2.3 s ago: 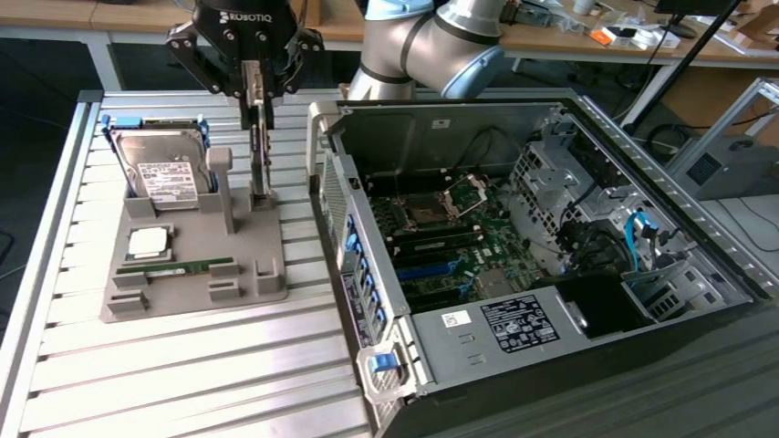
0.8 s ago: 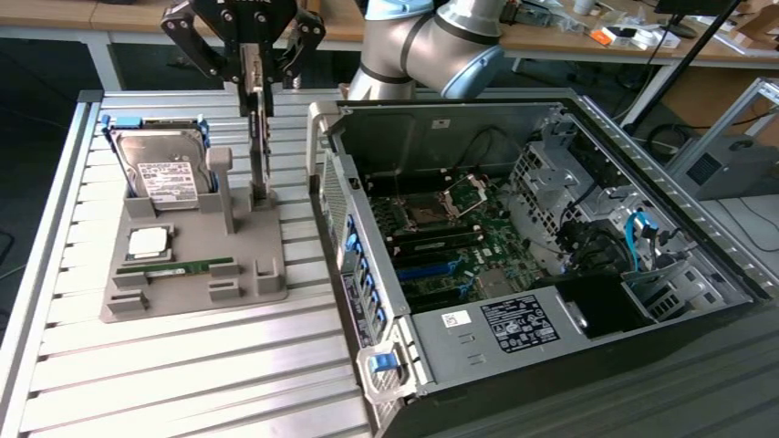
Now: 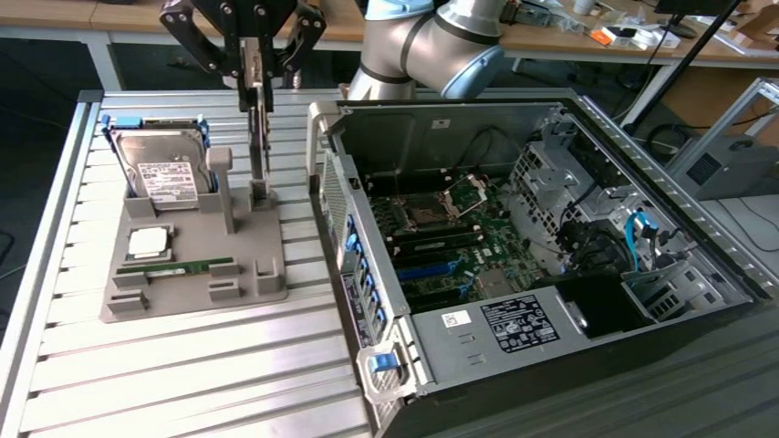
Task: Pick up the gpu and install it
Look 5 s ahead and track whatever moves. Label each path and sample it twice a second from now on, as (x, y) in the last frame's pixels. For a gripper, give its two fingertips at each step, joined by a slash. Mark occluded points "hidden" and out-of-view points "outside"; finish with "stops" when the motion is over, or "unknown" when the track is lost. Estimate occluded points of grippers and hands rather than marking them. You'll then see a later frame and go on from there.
graphics card: (257, 117) (257, 113) (257, 110) (256, 108) (256, 107) (256, 107) (258, 109) (262, 113) (265, 115) (268, 117) (274, 118)
gripper: (266, 104)/(248, 104) (265, 100)/(247, 100) (265, 97)/(247, 97) (265, 95)/(247, 95) (265, 95)/(247, 94) (265, 95)/(247, 95) (267, 98)/(249, 98) (270, 101)/(252, 101) (273, 104)/(254, 103) (279, 105)/(260, 105) (285, 106)/(266, 106)

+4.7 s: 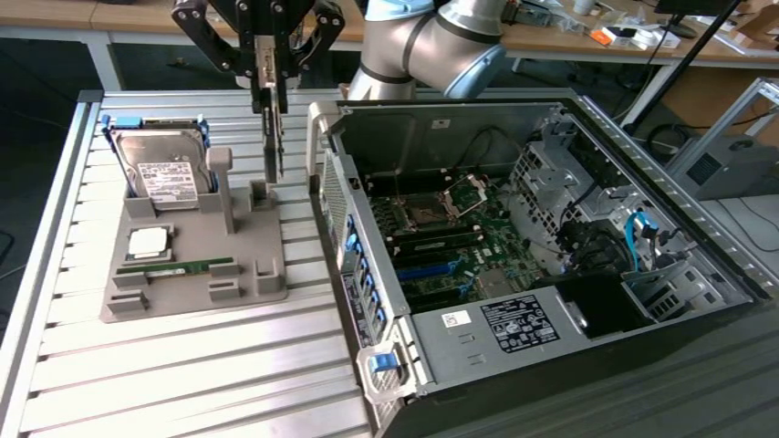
graphics card: (270, 118) (277, 119) (283, 120) (288, 121) (294, 122) (298, 123) (303, 124) (306, 125) (311, 126) (315, 127) (318, 128)
gripper: (281, 105)/(263, 105) (287, 107)/(268, 107) (292, 108)/(274, 108) (297, 109)/(278, 109) (301, 110)/(283, 110) (305, 111)/(287, 111) (309, 111)/(291, 111) (313, 112)/(295, 112) (316, 113)/(298, 113) (318, 114)/(300, 114) (323, 114)/(305, 114)

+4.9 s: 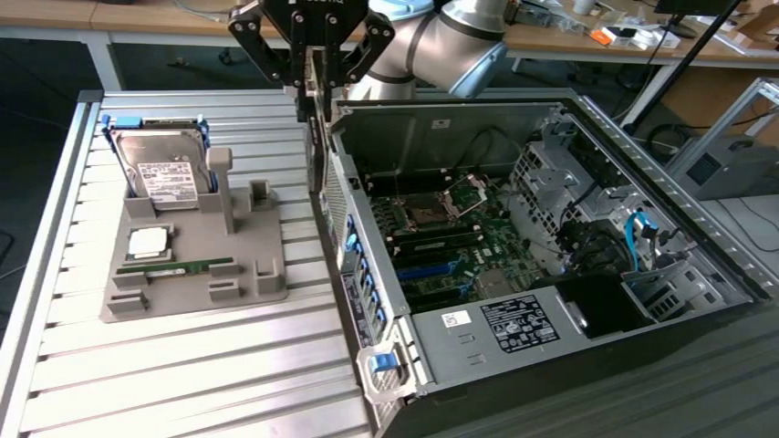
graphics card: (318, 128) (321, 129) (325, 131) (328, 132) (331, 134) (334, 135) (337, 135) (340, 137) (343, 138) (347, 140) (350, 141)
gripper: (322, 114)/(304, 114) (325, 115)/(307, 115) (328, 116)/(310, 116) (331, 117)/(313, 117) (335, 119)/(317, 119) (337, 120)/(320, 121) (341, 122)/(323, 122) (344, 123)/(326, 123) (347, 125)/(329, 125) (351, 126)/(333, 126) (354, 127)/(336, 128)

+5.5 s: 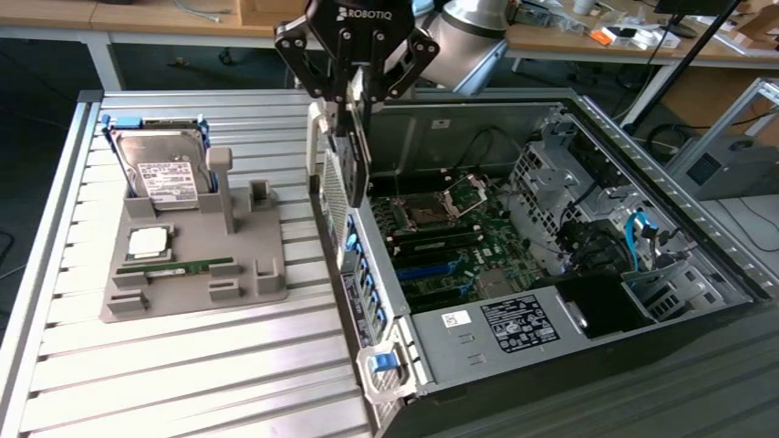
graphics card: (354, 142) (360, 144) (366, 145) (375, 147) (391, 149) (405, 152) (417, 153) (420, 154) (422, 155) stops
gripper: (359, 129)/(341, 129) (363, 130)/(346, 130) (369, 130)/(351, 130) (376, 131)/(359, 131) (396, 134)/(379, 134) (411, 136)/(394, 136) (420, 137)/(404, 137) (423, 137)/(407, 138) (426, 138)/(409, 138) stops

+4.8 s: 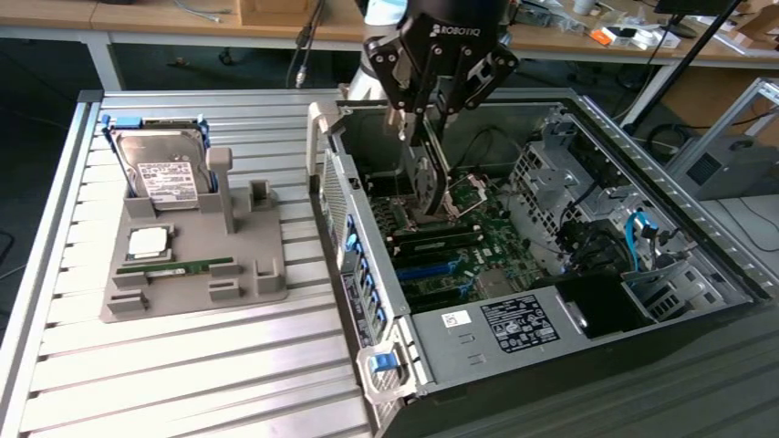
graphics card: (425, 156) (427, 156) (430, 157) (432, 157) (434, 157) (436, 158) (438, 158) (439, 158) (441, 159) stops
gripper: (430, 138)/(413, 139) (432, 139)/(415, 139) (434, 139)/(417, 140) (435, 140)/(419, 140) (437, 140)/(421, 141) (439, 141)/(423, 141) (441, 141)/(425, 142) (442, 142)/(426, 142) stops

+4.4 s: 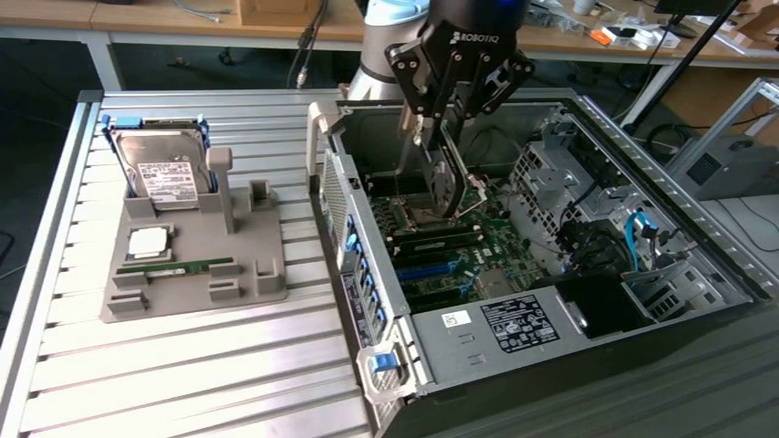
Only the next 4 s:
graphics card: (443, 159) (445, 160) (446, 161) (448, 163) (451, 164) (453, 165) (456, 167) stops
gripper: (445, 143)/(429, 143) (447, 143)/(432, 144) (449, 145)/(434, 145) (452, 146)/(436, 147) (454, 148)/(439, 148) (457, 149)/(442, 150) (461, 151)/(445, 151) stops

